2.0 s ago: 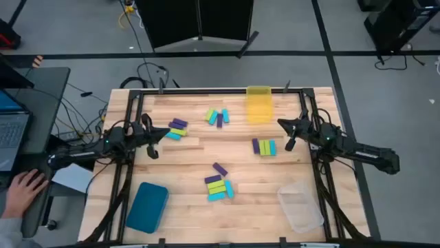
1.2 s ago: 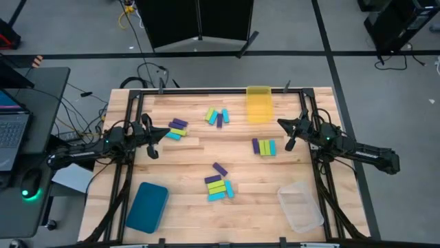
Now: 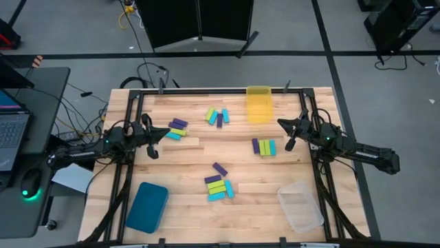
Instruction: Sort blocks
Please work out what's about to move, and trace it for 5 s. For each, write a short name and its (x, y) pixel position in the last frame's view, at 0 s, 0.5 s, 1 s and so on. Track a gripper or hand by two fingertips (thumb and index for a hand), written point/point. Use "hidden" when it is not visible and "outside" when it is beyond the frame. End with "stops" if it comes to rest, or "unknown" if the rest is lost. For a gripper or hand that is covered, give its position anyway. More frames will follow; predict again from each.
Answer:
robot's left gripper: (170, 130)/(170, 130) (170, 130)/(170, 130) (170, 130)/(170, 130) (170, 130)/(170, 131) (179, 148)/(179, 148) (187, 145)/(187, 145) (179, 140)/(180, 142) (183, 137)/(183, 137) (185, 130)/(186, 136) stops

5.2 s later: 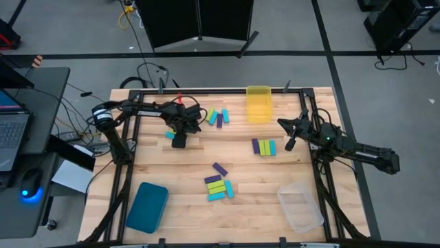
robot's left gripper: (184, 131)/(183, 137) (190, 131)/(189, 137) (181, 132)/(181, 137) (183, 130)/(182, 135) (181, 133)/(181, 136) (187, 130)/(187, 133) (177, 169)/(176, 172) (156, 197)/(156, 201) (157, 198)/(156, 201) (157, 195)/(155, 200) (158, 192)/(156, 198)

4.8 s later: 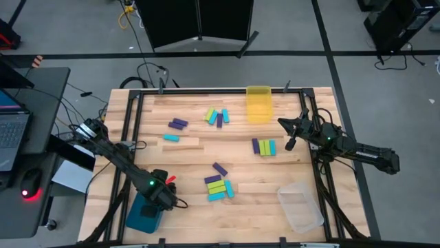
robot's left gripper: (157, 193)/(156, 200) (164, 191)/(164, 192) (190, 173)/(190, 174) (208, 157)/(208, 157) (205, 151)/(205, 151) (205, 147)/(205, 147) (205, 144)/(205, 144) stops
robot's right gripper: (278, 120)/(278, 119) (278, 120)/(278, 119) (278, 120)/(278, 119) (278, 120)/(278, 119) (281, 116)/(282, 115) (274, 119)/(275, 118) (268, 124)/(271, 121) (250, 130)/(253, 125) (251, 145)/(255, 141) stops

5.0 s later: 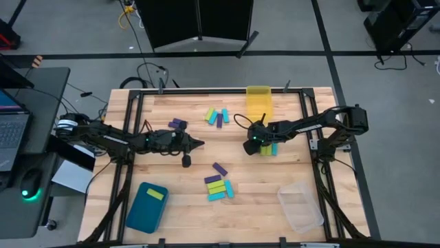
purple block: (256, 146) (256, 137) hidden hidden hidden (259, 96) stops
lime green block: (269, 147) (276, 146) (278, 145) (278, 145) (278, 145) (278, 145) (278, 145) (278, 145) (278, 145) (278, 145) hidden
light blue block: (274, 147) (283, 145) stops
hand on the right: outside outside (282, 244)/(286, 234) (278, 225)/(280, 216) (279, 221)/(280, 212) (279, 223)/(282, 214) outside outside outside outside outside
robot's right gripper: (251, 144)/(257, 140) (246, 136)/(249, 133) (250, 103)/(251, 99) (250, 99)/(250, 94) (252, 100)/(252, 96) (254, 99)/(254, 92) (241, 98)/(241, 98) (227, 140)/(227, 139) (224, 161)/(223, 158) (221, 163)/(221, 160) (220, 168)/(220, 165)

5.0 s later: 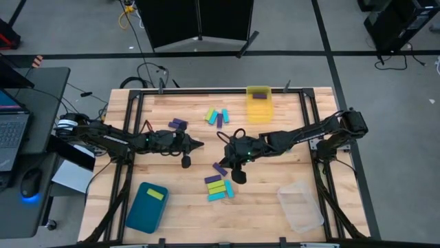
robot's right gripper: (220, 168)/(220, 165) (216, 177)/(216, 174) (222, 177)/(223, 173) (228, 184)/(233, 177) (228, 184)/(233, 178) (229, 182)/(230, 182) (228, 184)/(229, 183) (235, 182)/(235, 181) (236, 180)/(238, 178) (233, 186)/(238, 178) (237, 182)/(241, 176)

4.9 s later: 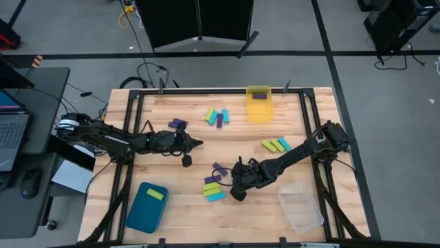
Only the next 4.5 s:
robot's left gripper: (203, 142)/(203, 142) (203, 142)/(203, 142) (203, 142)/(203, 142) (203, 142)/(203, 142) (203, 142)/(203, 142) (203, 142)/(203, 142) (203, 143)/(203, 143) (203, 145)/(203, 145) (202, 142)/(202, 142) (197, 132)/(198, 132)
robot's right gripper: (236, 183)/(240, 176) (240, 180)/(242, 176) (269, 183)/(269, 177) (294, 196)/(292, 190) (289, 199)/(287, 194) (289, 201)/(287, 194) (285, 193)/(285, 184) (239, 180)/(240, 174) (229, 157)/(231, 150) (231, 153)/(233, 146)

